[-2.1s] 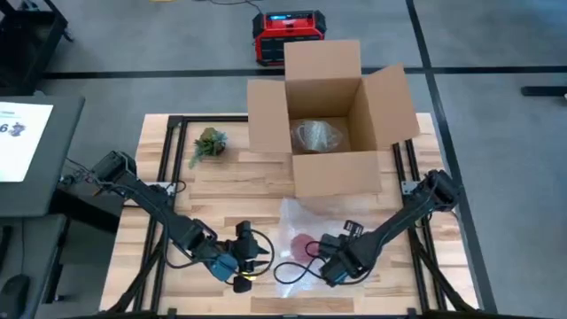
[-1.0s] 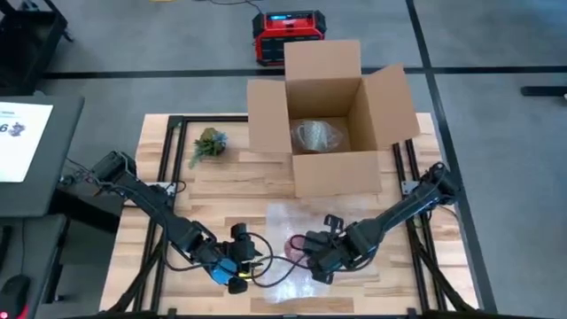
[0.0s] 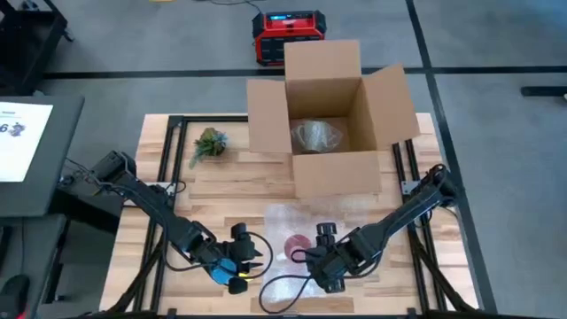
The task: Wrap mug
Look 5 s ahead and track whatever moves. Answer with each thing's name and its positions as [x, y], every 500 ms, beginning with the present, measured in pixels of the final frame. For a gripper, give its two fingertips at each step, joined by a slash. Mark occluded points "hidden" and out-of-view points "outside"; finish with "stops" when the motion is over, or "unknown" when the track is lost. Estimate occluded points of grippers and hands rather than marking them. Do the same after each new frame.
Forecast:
left gripper: [263, 254]/[263, 264] [263, 254]/[263, 264] [263, 254]/[263, 264] [263, 254]/[263, 264] [263, 254]/[263, 264] [265, 243]/[265, 252] [278, 260]/[278, 265] [280, 261]/[280, 265] [263, 254]/[263, 257] [257, 253]/[257, 256] [257, 253]/[257, 256]
right gripper: [306, 253]/[306, 257] [307, 244]/[307, 248] [313, 239]/[313, 244] [318, 237]/[318, 241] [323, 236]/[323, 240] [323, 236]/[323, 241] [322, 237]/[322, 241] [327, 234]/[327, 238] [317, 237]/[317, 250] [282, 240]/[282, 258] [279, 241]/[279, 260]

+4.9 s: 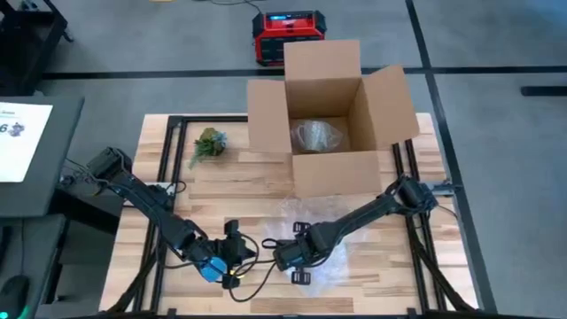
right gripper: [278, 242]/[278, 260] [282, 238]/[282, 260] [283, 245]/[283, 264] [281, 243]/[281, 263] [279, 242]/[279, 262] [278, 243]/[278, 262] [280, 240]/[280, 256] [283, 239]/[282, 255] [283, 243]/[283, 262] [307, 283]/[308, 297] [310, 276]/[310, 292]

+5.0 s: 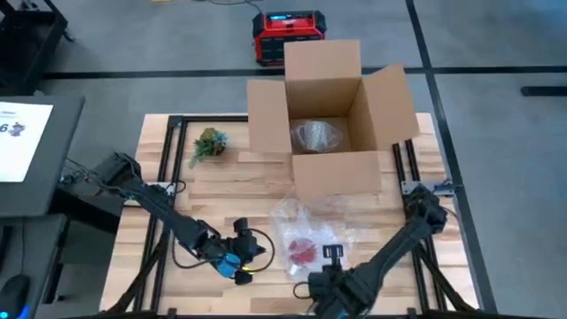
red mug: [301, 252] [299, 248] [297, 245] [297, 245] [297, 244] [297, 244] [295, 243] [293, 243] stops
right gripper: [310, 276]/[310, 292] [292, 257]/[292, 274] [280, 244]/[280, 262] [275, 240]/[275, 260] [277, 239]/[277, 260] [284, 239]/[284, 260] [288, 238]/[287, 258] [292, 237]/[290, 255] [296, 235]/[292, 251] [291, 231]/[287, 249] [284, 230]/[280, 249]

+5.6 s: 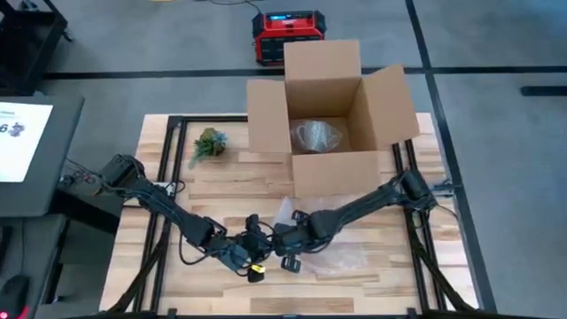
left gripper: [277, 243]/[277, 245] [277, 246]/[277, 249] [270, 248]/[270, 250] [266, 246]/[266, 249] [265, 245]/[265, 247] [266, 241]/[266, 244] [268, 240]/[268, 242] [267, 241]/[267, 243] stops
right gripper: [275, 228]/[271, 248] [280, 231]/[276, 252] [278, 231]/[275, 251] [280, 231]/[278, 250] [304, 229]/[301, 243] [299, 223]/[295, 235] [288, 228]/[285, 241] [282, 229]/[279, 243] [275, 230]/[273, 244] [273, 230]/[271, 247] [279, 228]/[276, 249]

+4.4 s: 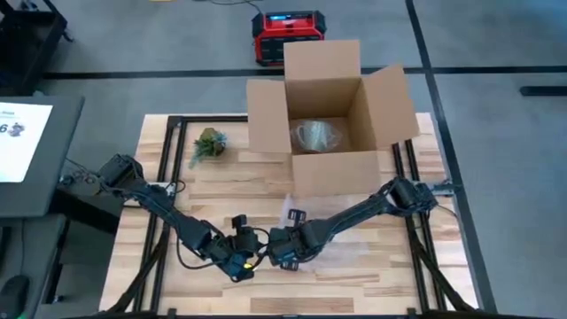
left gripper: [265, 243]/[265, 245] [264, 244]/[264, 246] [264, 244]/[264, 246] [261, 245]/[261, 247] [263, 245]/[263, 248] [273, 245]/[273, 248] [278, 240]/[277, 245] [282, 233]/[280, 240] [286, 229]/[284, 239] [292, 231]/[289, 241] [298, 233]/[294, 243]
right gripper: [271, 230]/[269, 246] [280, 228]/[276, 249] [277, 229]/[275, 249] [280, 236]/[280, 256] [295, 236]/[295, 254] [328, 227]/[326, 239] [335, 220]/[332, 234] [336, 214]/[333, 232] stops

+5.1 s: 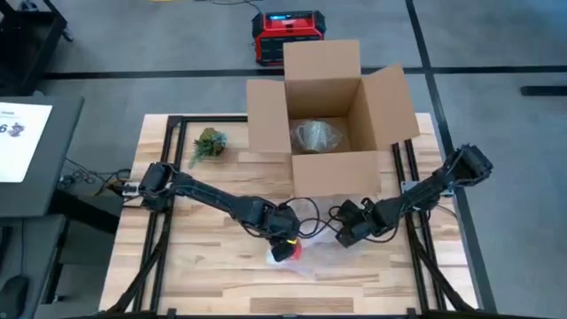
red mug: [289, 248] [292, 249] [296, 247] stops
left gripper: [299, 234]/[295, 244] [303, 234]/[298, 244] [302, 231]/[298, 240] [293, 230]/[290, 238] [280, 232]/[278, 238] [278, 237]/[276, 241] [286, 240]/[284, 245] [290, 244]/[288, 248] [294, 233]/[296, 240] [291, 231]/[294, 238] [287, 231]/[290, 239]
right gripper: [338, 213]/[335, 233] [336, 213]/[334, 234] [336, 214]/[334, 234] [337, 216]/[335, 234] [340, 220]/[337, 235] [335, 230]/[329, 237] [318, 235]/[316, 238] [311, 231]/[309, 238] [304, 238]/[304, 252] [299, 241]/[300, 256] [295, 242]/[297, 258]

